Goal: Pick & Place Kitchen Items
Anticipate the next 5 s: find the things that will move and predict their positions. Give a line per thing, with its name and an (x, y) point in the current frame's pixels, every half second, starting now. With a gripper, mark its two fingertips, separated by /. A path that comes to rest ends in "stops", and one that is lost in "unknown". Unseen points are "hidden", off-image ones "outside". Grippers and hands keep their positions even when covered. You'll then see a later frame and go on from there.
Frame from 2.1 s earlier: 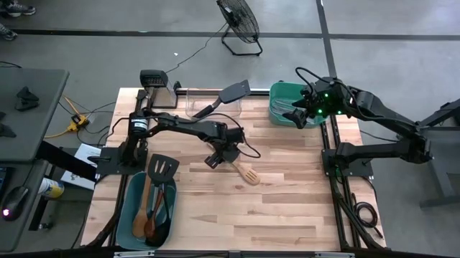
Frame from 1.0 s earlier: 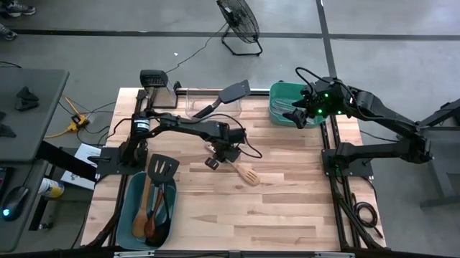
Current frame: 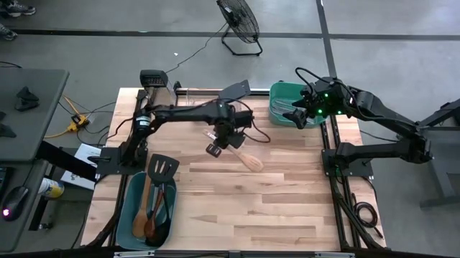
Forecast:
slotted wooden spoon: (236, 152) (230, 150) (224, 148) (212, 151) (199, 156) (180, 171) (162, 183) (156, 183) (156, 190) (156, 193) (156, 197)
robot's left gripper: (227, 145)/(225, 147) (223, 133)/(221, 136) (215, 140)/(213, 144) (211, 149)/(212, 153) (196, 158)/(199, 161) (174, 178)/(177, 180) (153, 195)/(156, 197) (146, 192)/(150, 194) (145, 199)/(152, 203) (144, 210)/(153, 216) (164, 193)/(172, 200)
robot's right gripper: (283, 115)/(292, 105) (283, 115)/(291, 105) (283, 115)/(291, 105) (283, 116)/(292, 106) (285, 118)/(293, 108) (285, 119)/(293, 109) stops

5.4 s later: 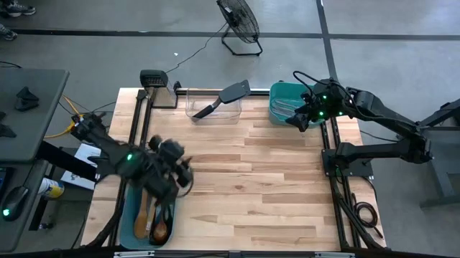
robot's left gripper: (184, 149)/(192, 158) (192, 117)/(198, 126) (190, 107)/(195, 113) (179, 114)/(184, 119) (176, 120)/(180, 125) (177, 124)/(181, 129) (178, 126)/(181, 131) (178, 126)/(181, 131) (178, 126)/(181, 131) (180, 128)/(182, 134) (182, 134)/(183, 142)
robot's right gripper: (286, 121)/(294, 112) (284, 124)/(291, 116) (280, 123)/(286, 113) (278, 121)/(283, 111) (268, 128)/(271, 119) (260, 133)/(261, 123) (278, 134)/(275, 126) (290, 135)/(287, 125) (290, 137)/(288, 128) (289, 141)/(289, 131) (288, 143)/(288, 132)

